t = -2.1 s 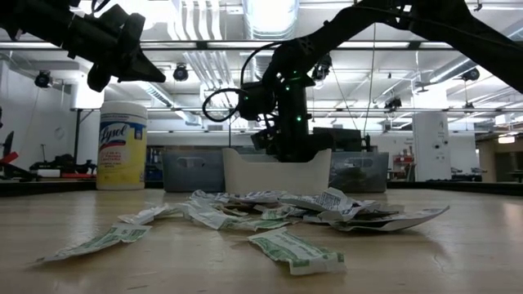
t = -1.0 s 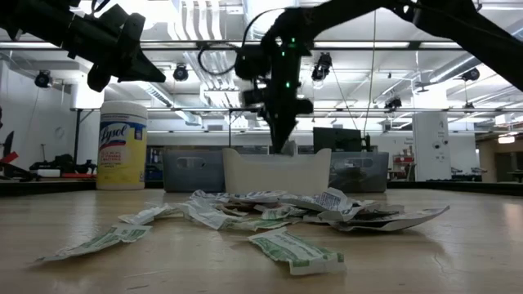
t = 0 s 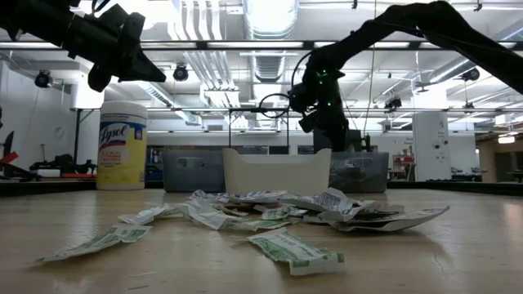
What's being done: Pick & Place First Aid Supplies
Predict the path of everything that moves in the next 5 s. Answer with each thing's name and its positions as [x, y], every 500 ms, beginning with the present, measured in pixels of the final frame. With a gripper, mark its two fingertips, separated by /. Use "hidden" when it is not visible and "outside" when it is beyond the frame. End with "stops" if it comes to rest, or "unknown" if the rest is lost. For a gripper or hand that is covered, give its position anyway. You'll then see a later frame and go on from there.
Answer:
robot's left gripper: [165, 73]/[165, 73] [166, 73]/[166, 73] [167, 72]/[167, 72] [169, 74]/[169, 74] [164, 81]/[164, 81] [152, 79]/[152, 79] [141, 71]/[141, 71] [139, 68]/[139, 68] stops
robot's right gripper: [340, 159]/[340, 160] [329, 134]/[331, 135] [338, 67]/[336, 72] [370, 52]/[362, 59] [368, 85]/[354, 99] [331, 124]/[322, 143] [325, 144]/[322, 158] [324, 163]/[322, 175] [327, 177]/[325, 188] [330, 197]/[329, 205] [335, 203]/[333, 208]

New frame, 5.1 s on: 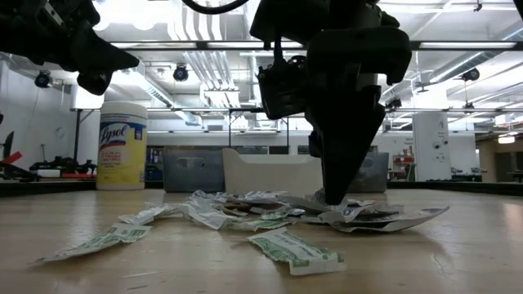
printed white wipe packet: [328, 200] [337, 194] [376, 197] [415, 205] [423, 204] [428, 197] [420, 193] [410, 194] [411, 198] [411, 202] [379, 180]
flat white wipe packet: [309, 204] [323, 199] [369, 203] [417, 209] [427, 208] [427, 202] [419, 199] [410, 200] [408, 203] [407, 207] [407, 208]
robot's right gripper: [332, 203]/[330, 207] [334, 204]/[334, 204] [368, 170]/[368, 170] [428, 210]/[428, 210] [433, 209]/[428, 209] [447, 205]/[446, 205] [443, 170]/[443, 170] [424, 200]/[424, 200] [419, 201]/[416, 202] [418, 201]/[415, 201] [418, 198]/[418, 198]

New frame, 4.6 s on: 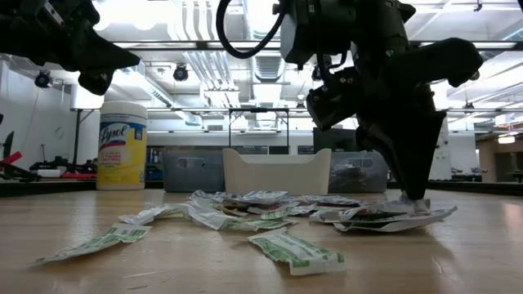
printed white wipe packet: [411, 203] [371, 174] [332, 145] [329, 132] [345, 144] [351, 159] [351, 166] stops
flat white wipe packet: [406, 207] [408, 208] [409, 208] [410, 208] [410, 208] [410, 208] [410, 208] [410, 208] [410, 208] [419, 185] [428, 162]
robot's right gripper: [415, 199]/[413, 200] [418, 197]/[418, 197] [401, 137]/[401, 137] [339, 123]/[339, 123] [363, 144]/[363, 144] [357, 145]/[358, 145] [359, 80]/[360, 91] [398, 79]/[395, 93] [401, 155]/[403, 167] [416, 217]/[418, 219] [420, 223]/[421, 223]

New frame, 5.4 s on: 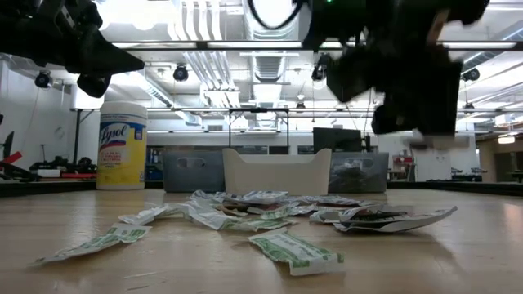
flat white wipe packet: [436, 143] [398, 144] [361, 145] [353, 154] [352, 164] stops
robot's left gripper: [144, 70]/[144, 70] [145, 67]/[145, 67] [146, 66]/[146, 66] [146, 65]/[146, 65] [146, 65]/[146, 65] [145, 65]/[145, 65] [142, 62]/[142, 62] stops
robot's right gripper: [444, 157]/[444, 157] [340, 97]/[340, 97] [358, 136]/[358, 136] [349, 157]/[349, 157] [339, 143]/[341, 143] [335, 89]/[336, 99] [337, 91]/[337, 97] [334, 133]/[330, 139] [339, 166]/[333, 170] [330, 191]/[325, 191] [331, 191]/[327, 191]

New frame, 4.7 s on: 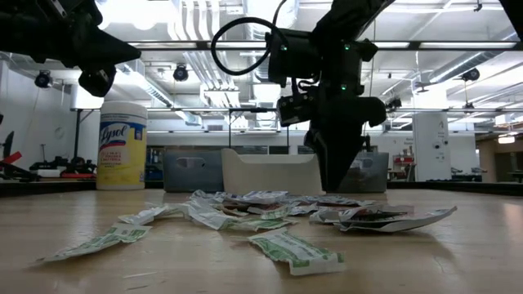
white plastic bin: [275, 173] [275, 173] [275, 172] [274, 170] [270, 162] [265, 163] [261, 170] stops
robot's right gripper: [331, 191]/[326, 191] [331, 190]/[328, 191] [331, 194]/[327, 195] [332, 197]/[328, 197] [334, 203]/[331, 204] [333, 203]/[331, 203] [337, 201]/[337, 201] [348, 184]/[348, 185] [368, 189]/[367, 192] [343, 188]/[340, 191] [344, 189]/[339, 192]

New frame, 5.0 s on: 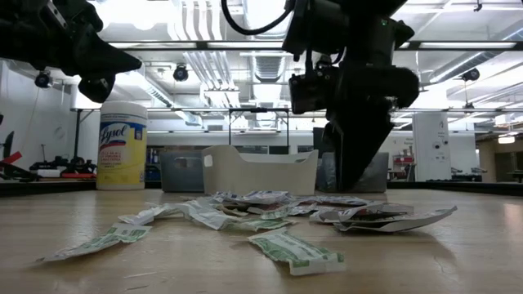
red and white packet: [340, 201] [342, 202] [354, 201] [365, 200] [371, 188] [368, 159] [342, 112] [297, 116] hidden hidden hidden
robot's right gripper: [344, 189]/[339, 192] [343, 198]/[340, 198] [343, 207]/[341, 206] [344, 208]/[344, 208] [349, 192]/[349, 192] [358, 178]/[358, 178] [332, 107]/[332, 107] [279, 93]/[279, 93] [271, 147]/[271, 147] [275, 161]/[275, 161] [270, 152]/[273, 153]

